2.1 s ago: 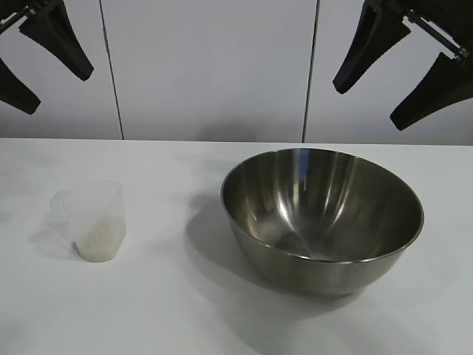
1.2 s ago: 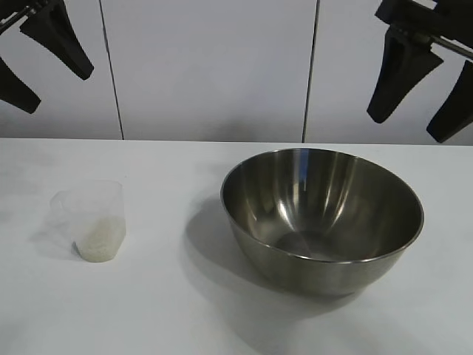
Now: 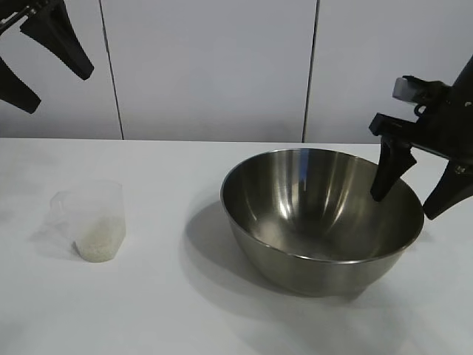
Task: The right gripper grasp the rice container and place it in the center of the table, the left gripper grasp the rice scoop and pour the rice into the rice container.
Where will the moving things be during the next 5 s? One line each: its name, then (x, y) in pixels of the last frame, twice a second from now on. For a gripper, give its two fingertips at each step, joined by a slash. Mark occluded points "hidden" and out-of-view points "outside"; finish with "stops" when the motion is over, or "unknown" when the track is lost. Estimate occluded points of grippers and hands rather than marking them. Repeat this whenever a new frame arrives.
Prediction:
stainless steel bowl: (322, 221) (321, 208) (271, 175) (215, 206) (221, 219) stops
right gripper: (377, 197)/(429, 216) (388, 214)/(397, 217) (344, 180)/(353, 182) (297, 202)/(306, 203) (320, 182)/(339, 183) (369, 105)/(415, 109) (438, 57)/(472, 63) outside outside outside outside

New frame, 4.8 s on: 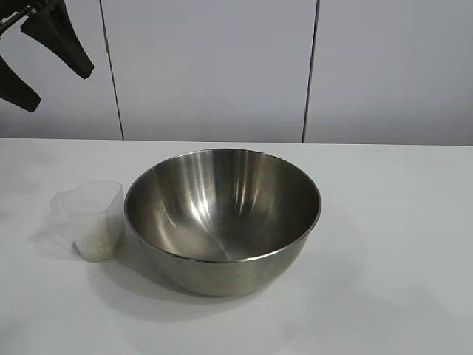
left gripper: (88, 74)/(35, 108) (88, 73)/(34, 107) (81, 57)/(28, 83) (77, 47)/(25, 70) outside outside outside outside outside outside outside

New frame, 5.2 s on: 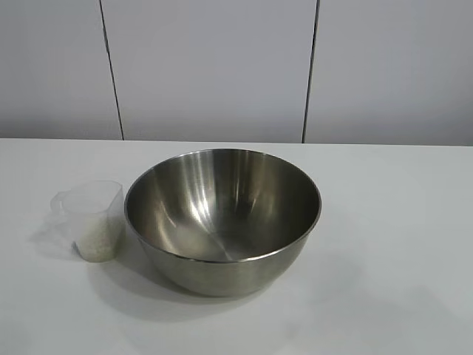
clear plastic rice scoop: (90, 220) (90, 220) (90, 220) (90, 220) (90, 220) (90, 220) (89, 220) (77, 218) (94, 181) (139, 120) (163, 102)
left gripper: outside outside (20, 220)/(0, 248) (39, 242)/(5, 273) (47, 241)/(21, 271) (63, 237)/(39, 263) (68, 221)/(50, 245) (60, 204)/(53, 229) (78, 160)/(74, 195) (124, 89)/(111, 139) (153, 69)/(134, 119)

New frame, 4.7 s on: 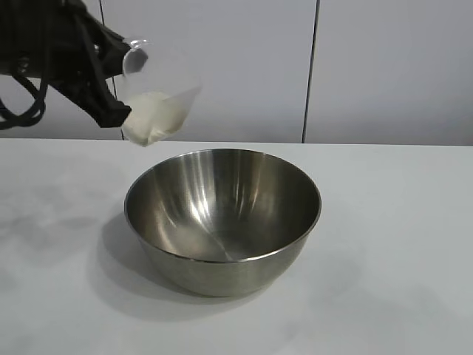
clear plastic rice scoop: (160, 92) (165, 109) (170, 125) (176, 141) hidden hidden (30, 109) (37, 140) (47, 180) (56, 214) (61, 222)
left gripper: (145, 58)/(128, 115) (159, 78)/(138, 122) (174, 98)/(148, 129) (189, 118)/(158, 137) (93, 57)/(75, 78) outside (0, 74)/(7, 108) (11, 111)/(17, 141) (25, 159)/(30, 184) (35, 203)/(38, 225) (29, 229)/(24, 253)

